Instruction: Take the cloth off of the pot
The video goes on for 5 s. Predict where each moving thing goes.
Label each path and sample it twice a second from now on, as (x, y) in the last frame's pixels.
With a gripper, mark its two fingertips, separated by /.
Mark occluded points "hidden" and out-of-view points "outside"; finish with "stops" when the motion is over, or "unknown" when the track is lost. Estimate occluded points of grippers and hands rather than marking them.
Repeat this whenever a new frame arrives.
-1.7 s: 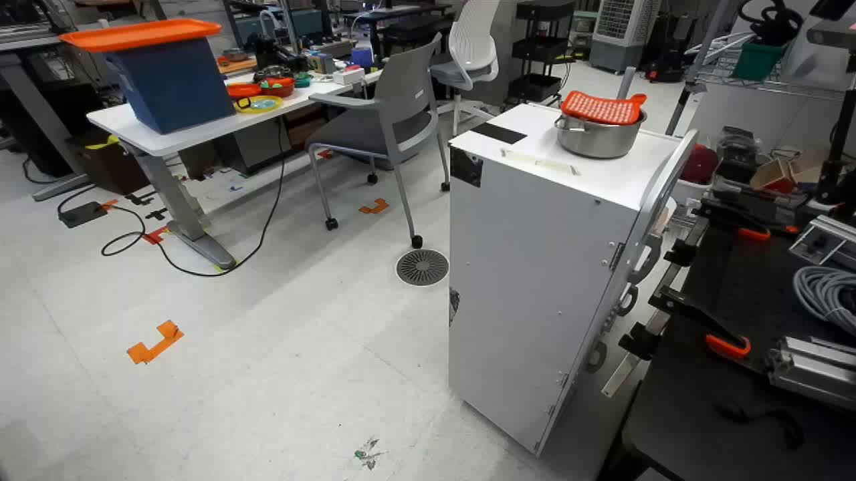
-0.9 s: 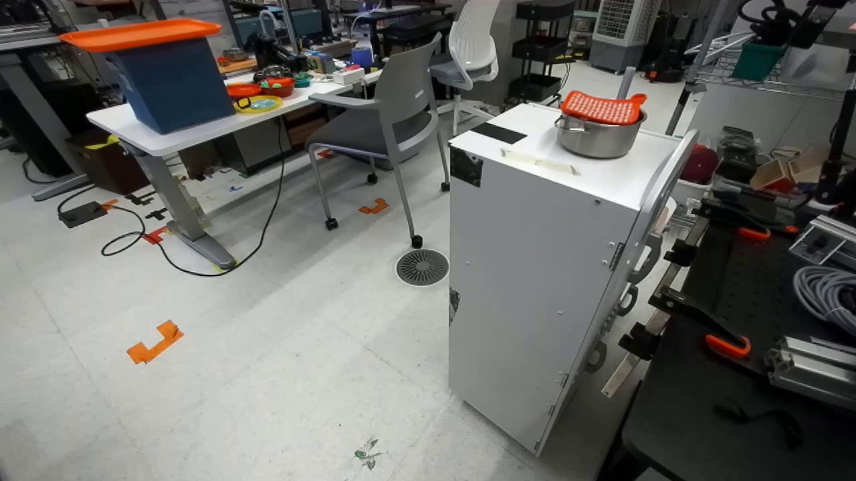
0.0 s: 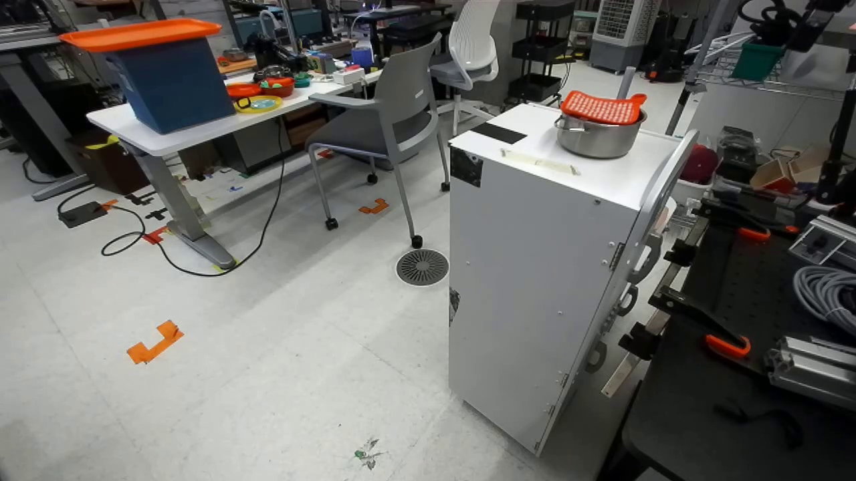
black robot gripper: (769, 36)/(796, 51) (718, 30)/(742, 42) (678, 36)/(700, 46) (652, 56)/(675, 66) (638, 79)/(663, 90) (630, 88)/(658, 99) (625, 95)/(650, 105) (620, 104)/(637, 107) (620, 106)/(628, 108) (616, 107)/(625, 109) (606, 94)/(626, 100)

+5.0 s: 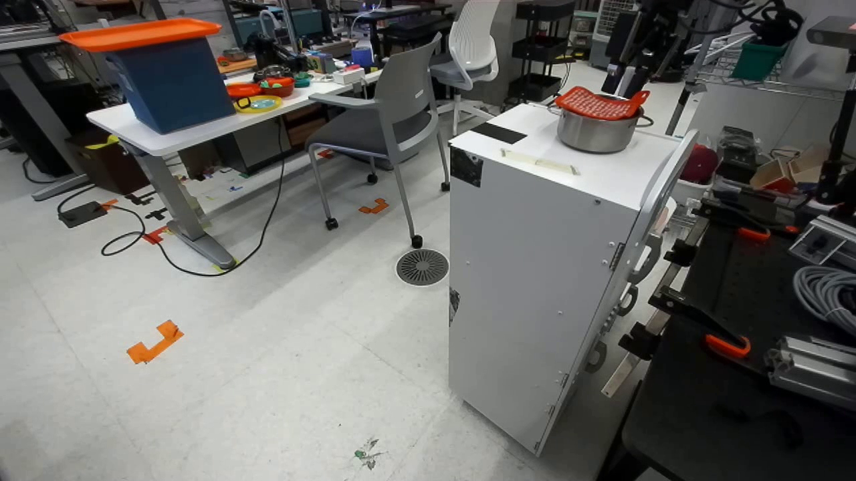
orange mesh cloth: (599, 104) (599, 104) (599, 104) (599, 104) (595, 105) (590, 105) (590, 102) (604, 91) (638, 72) (664, 58) (661, 61)
black robot gripper: (606, 94)/(626, 100) (613, 80)/(639, 91) (619, 84)/(649, 96) (622, 89)/(652, 101) (625, 95)/(645, 103) (629, 101)/(634, 104) (631, 91)/(637, 93) (648, 69)/(654, 72) (674, 40)/(680, 43) (693, 18)/(700, 21) (689, 22)/(696, 25)

